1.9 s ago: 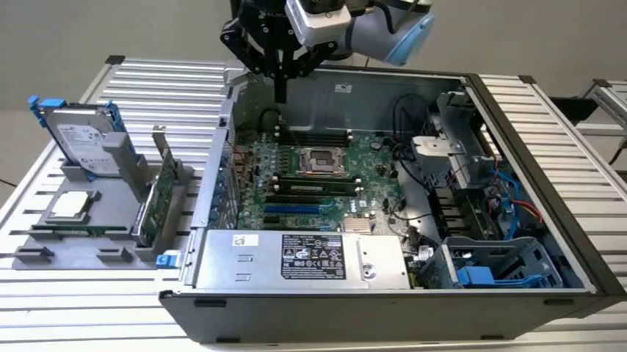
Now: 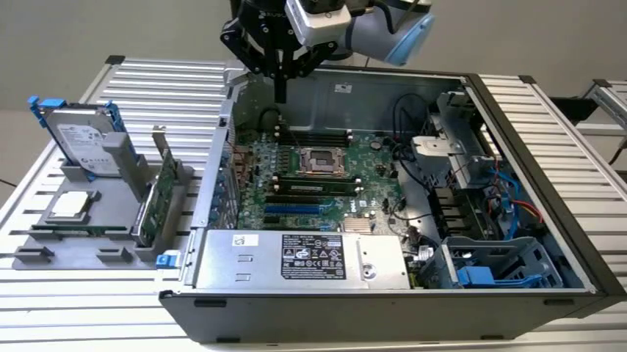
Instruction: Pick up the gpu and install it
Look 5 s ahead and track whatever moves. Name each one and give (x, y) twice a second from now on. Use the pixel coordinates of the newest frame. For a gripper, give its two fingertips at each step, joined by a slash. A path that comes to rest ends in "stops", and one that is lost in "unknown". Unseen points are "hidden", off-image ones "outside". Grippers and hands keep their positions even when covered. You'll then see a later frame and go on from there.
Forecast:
gripper: (284, 98)/(284, 98) (281, 97)/(281, 97) (275, 97)/(275, 97) (268, 97)/(268, 97) (260, 97)/(260, 97) (252, 97)/(252, 97) (245, 96)/(245, 96) (238, 96)/(238, 96) (231, 96)/(231, 96) (223, 96)/(223, 96) (216, 96)/(216, 96)

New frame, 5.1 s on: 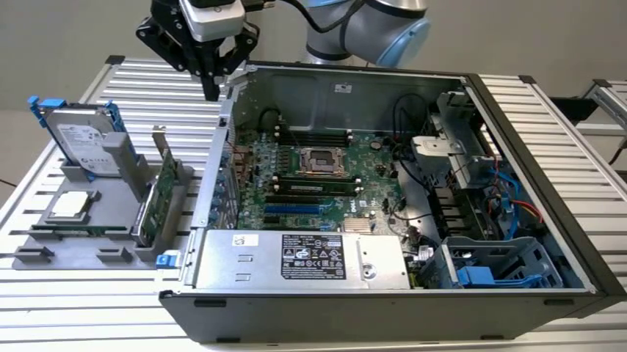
gripper: (215, 96)/(215, 96) (208, 95)/(208, 95) (202, 95)/(202, 95) (196, 95)/(196, 95) (190, 95)/(190, 95) (184, 95)/(184, 95) (178, 95)/(178, 95) (172, 94)/(172, 94) (166, 94)/(166, 94) (160, 94)/(160, 94) (154, 94)/(154, 94)

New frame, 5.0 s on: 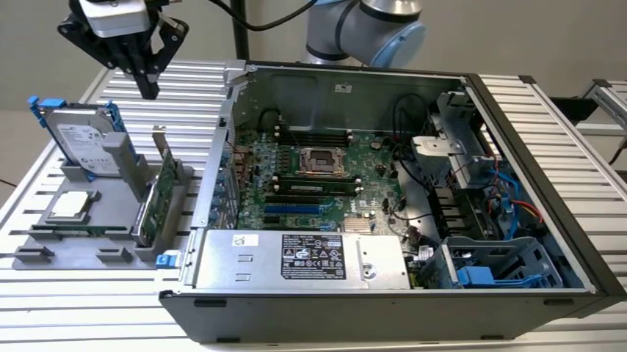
gripper: (154, 94)/(154, 94) (148, 94)/(148, 94) (142, 94)/(142, 94) (137, 93)/(137, 93) (133, 93)/(133, 93) (132, 93)/(132, 93) (131, 93)/(131, 93) (131, 95)/(131, 95) (130, 97)/(130, 97) stops

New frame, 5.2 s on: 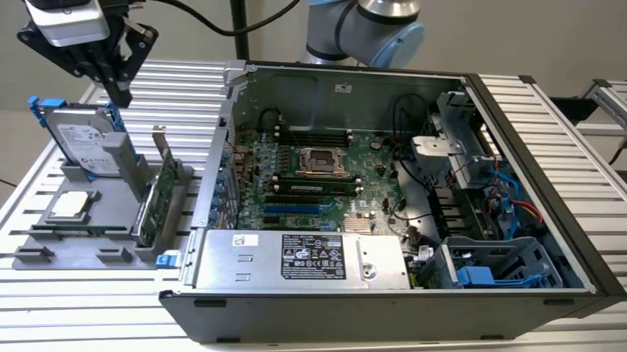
gripper: (126, 102)/(126, 102) (125, 104)/(125, 104) (123, 108)/(123, 108) (121, 111)/(121, 111) (118, 116)/(118, 116) (116, 120)/(116, 120) (113, 124)/(113, 124) (111, 128)/(111, 128) (109, 133)/(109, 133) (106, 137)/(106, 137) (104, 141)/(104, 141)

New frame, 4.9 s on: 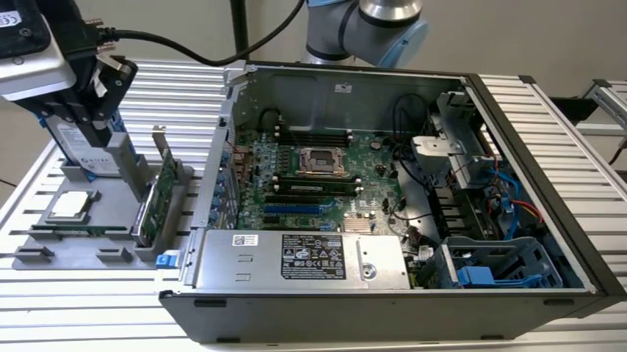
gripper: (105, 140)/(105, 140) (103, 142)/(103, 142) (103, 142)/(103, 142) (102, 142)/(102, 142) (102, 142)/(102, 142) (102, 142)/(102, 142) (139, 134)/(53, 133) (139, 134)/(53, 133) (139, 134)/(53, 133) (139, 135)/(54, 134) (141, 139)/(57, 138)

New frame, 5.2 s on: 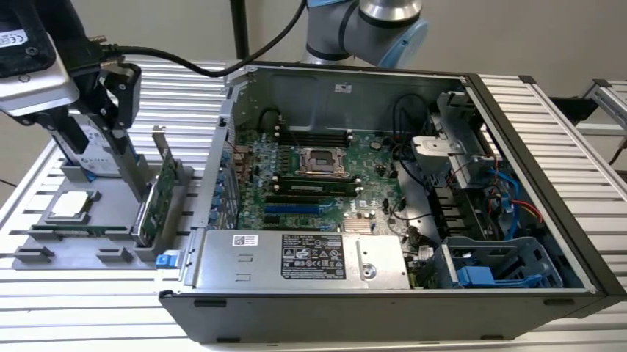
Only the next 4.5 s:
gripper: (142, 140)/(57, 139) (142, 141)/(58, 140) (142, 141)/(58, 140) (142, 142)/(59, 141) (144, 146)/(62, 145) (146, 149)/(64, 148) (149, 151)/(68, 150) (151, 152)/(71, 151) (152, 153)/(74, 153) (154, 154)/(76, 153)

